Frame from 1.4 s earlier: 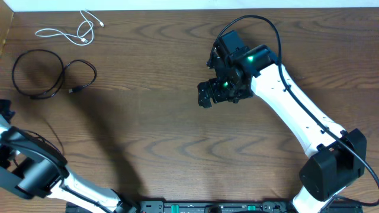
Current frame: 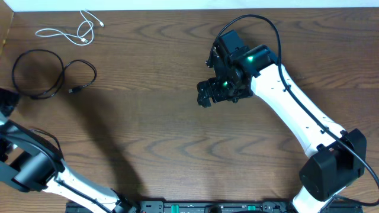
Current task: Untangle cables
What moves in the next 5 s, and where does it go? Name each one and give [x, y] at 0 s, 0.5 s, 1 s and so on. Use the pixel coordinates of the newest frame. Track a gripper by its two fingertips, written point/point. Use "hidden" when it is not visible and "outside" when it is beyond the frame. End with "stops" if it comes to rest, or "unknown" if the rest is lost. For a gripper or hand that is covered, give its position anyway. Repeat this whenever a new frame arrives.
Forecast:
black cable with silver plug: [33, 148] [34, 150] [35, 152] [35, 151] [34, 148] [34, 144] [35, 143] [35, 143] [37, 142] stops
robot's left gripper: [3, 120]/[12, 105] outside/[5, 132] [21, 154]/[24, 127] [28, 155]/[30, 129] [32, 137]/[33, 125] [29, 124]/[32, 114] [2, 105]/[7, 94] outside/[5, 134] outside/[1, 143] [8, 160]/[11, 147] [17, 147]/[18, 138]
robot's right gripper: [199, 102]/[226, 96] [198, 101]/[225, 94] [198, 101]/[225, 95] [198, 100]/[224, 94] [198, 101]/[225, 95] [198, 101]/[225, 95] [197, 101]/[224, 95] [196, 102]/[223, 96] [195, 100]/[221, 94] [194, 102]/[221, 95] [192, 105]/[218, 97]

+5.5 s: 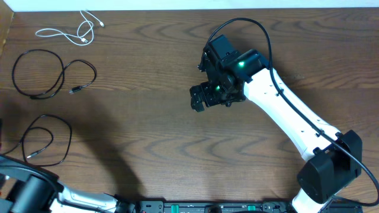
robot's left gripper: outside [60, 98]/[66, 72] [141, 94]/[166, 85] [152, 99]/[182, 99] [126, 127]/[162, 132] [126, 139]/[161, 144] stops
robot's right gripper: [192, 106]/[219, 98] [196, 109]/[223, 101] [221, 108]/[249, 104] [243, 113]/[274, 113] [262, 130]/[298, 124] [282, 169]/[318, 158] [283, 167]/[318, 157] [283, 169]/[319, 159] [277, 143]/[312, 132] [277, 134]/[310, 126] [287, 128]/[321, 124]

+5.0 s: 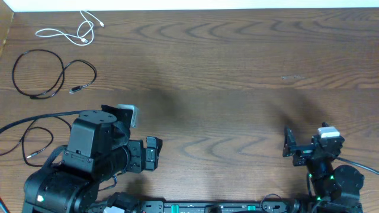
robot's left gripper: [127, 138]/[161, 143] [127, 138]/[161, 143] [127, 138]/[161, 143] [127, 138]/[161, 143] [127, 138]/[161, 143] [127, 138]/[161, 143] [127, 138]/[161, 143] [127, 138]/[161, 143] [126, 140]/[160, 145] [125, 145]/[159, 151] [129, 132]/[160, 145]
robot's right gripper: [286, 127]/[321, 123] [281, 123]/[314, 116] [280, 120]/[314, 112] [281, 121]/[315, 116] [290, 119]/[325, 119] stops

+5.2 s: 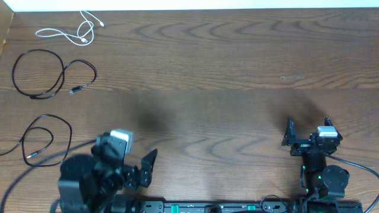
robot's left gripper: [123, 140]/[155, 152] [124, 142]/[155, 153] [127, 129]/[157, 140] [130, 119]/[159, 129] [119, 118]/[149, 122] [112, 119]/[143, 121] [109, 120]/[140, 120] stops

